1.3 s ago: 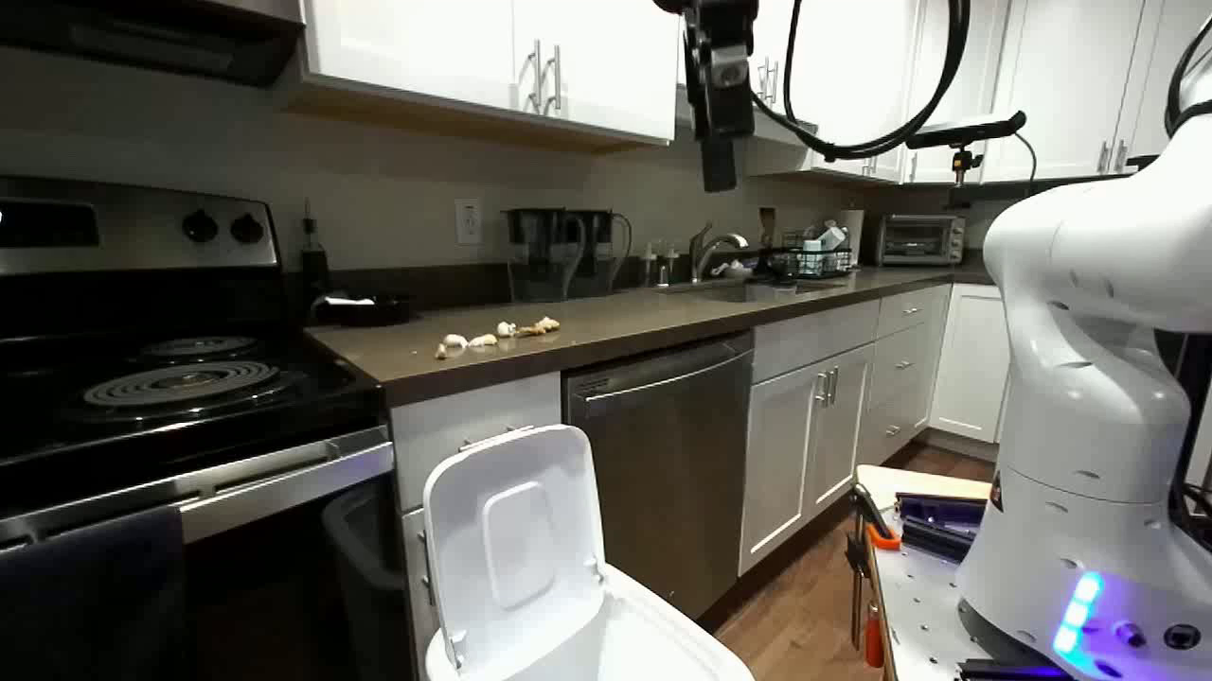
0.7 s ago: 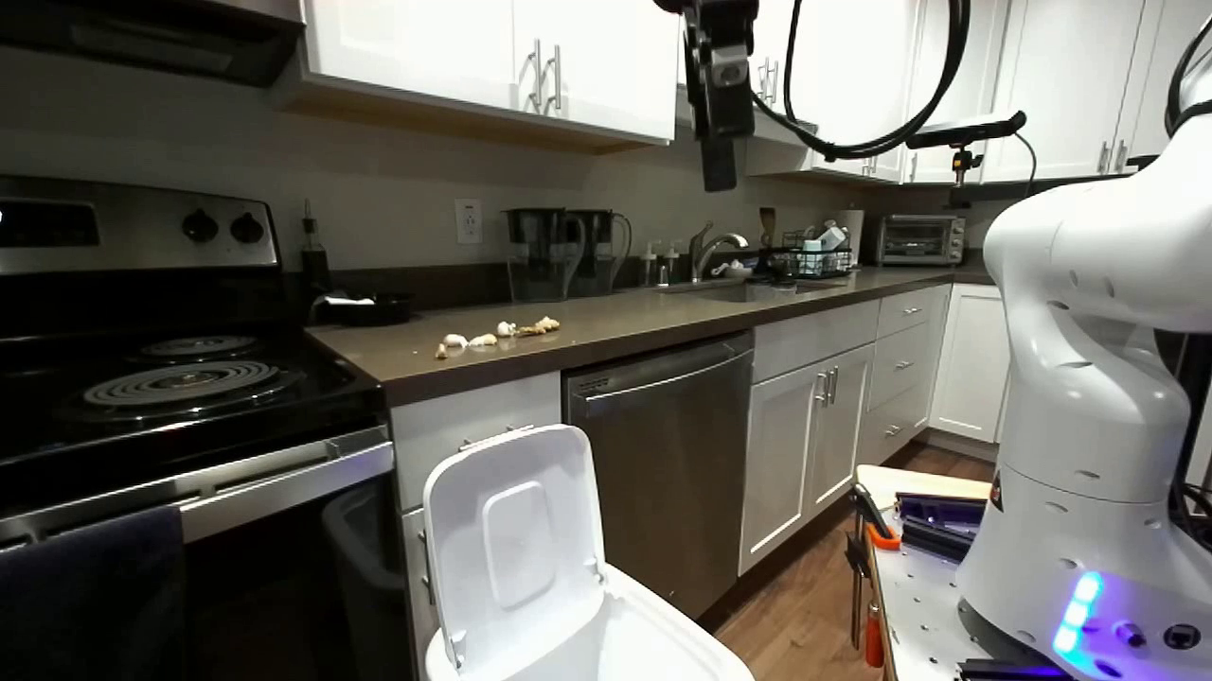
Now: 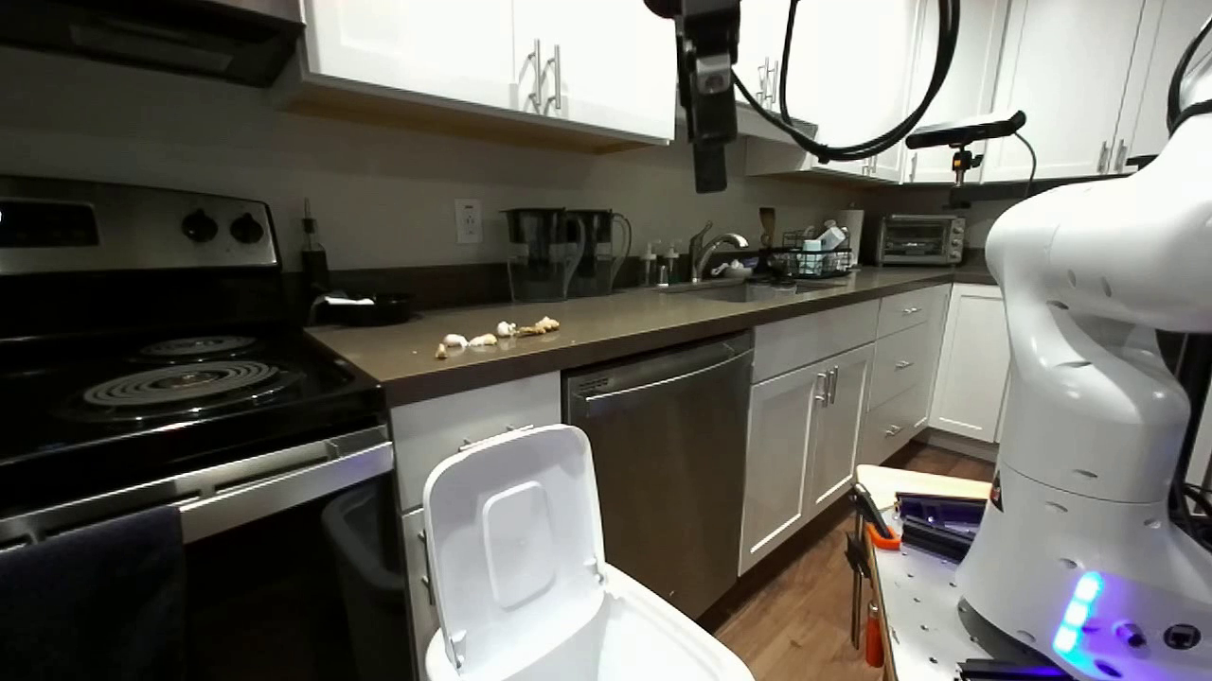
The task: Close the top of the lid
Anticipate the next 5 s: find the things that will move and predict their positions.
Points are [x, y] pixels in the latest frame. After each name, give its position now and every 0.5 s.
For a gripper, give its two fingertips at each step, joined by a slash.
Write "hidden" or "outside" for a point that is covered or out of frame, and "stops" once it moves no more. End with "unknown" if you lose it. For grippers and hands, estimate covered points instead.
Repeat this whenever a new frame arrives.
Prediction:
white trash can lid: [517, 545] [517, 545] [517, 545] [517, 545] [517, 545] [517, 545] [517, 545] [517, 545] [522, 549] [532, 556] [543, 569]
gripper: [713, 190]/[715, 149] [620, 202]/[591, 189] [536, 255]/[491, 253] [510, 309]/[460, 319] [519, 339]/[471, 355] [535, 328]/[487, 350] [528, 353]/[488, 370] [510, 387]/[494, 393] [498, 419]/[496, 420] [499, 471]/[496, 472] [549, 529]/[547, 531]

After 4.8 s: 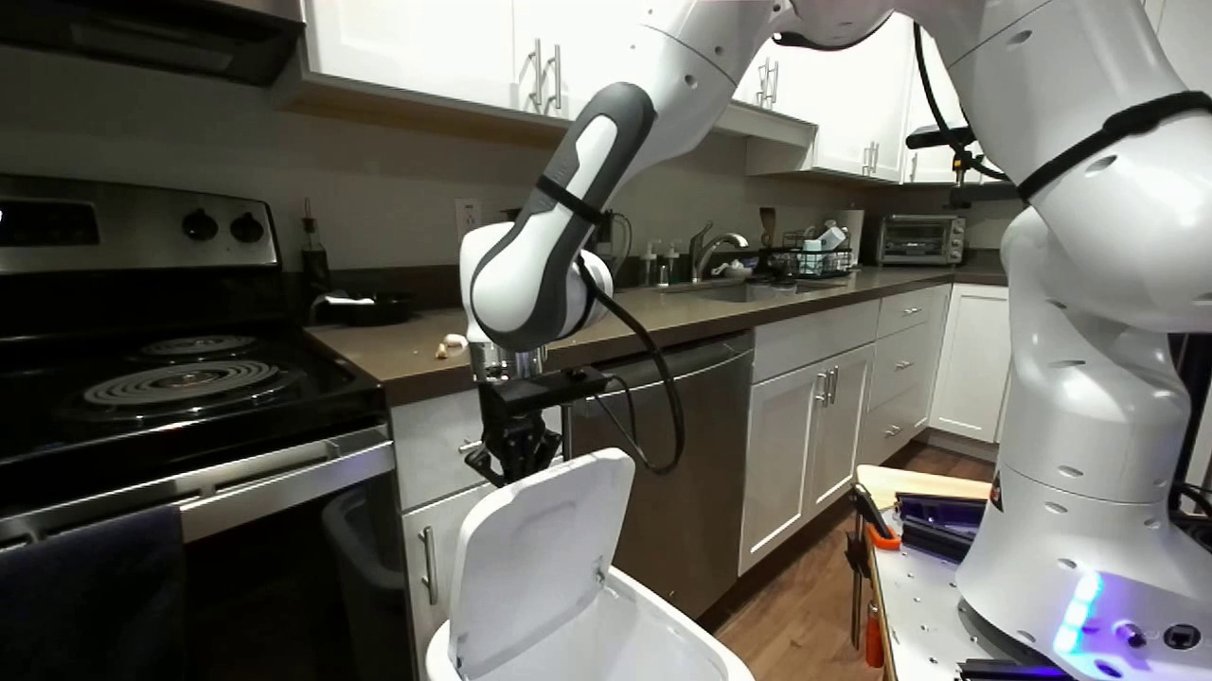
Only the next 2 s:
white trash can lid: [538, 560] [551, 581] [551, 581] [575, 622] [587, 639]
gripper: [524, 512]/[521, 513] [573, 532]/[570, 534] [557, 558]/[554, 559] [583, 612]/[580, 614] [621, 646]/[618, 648]

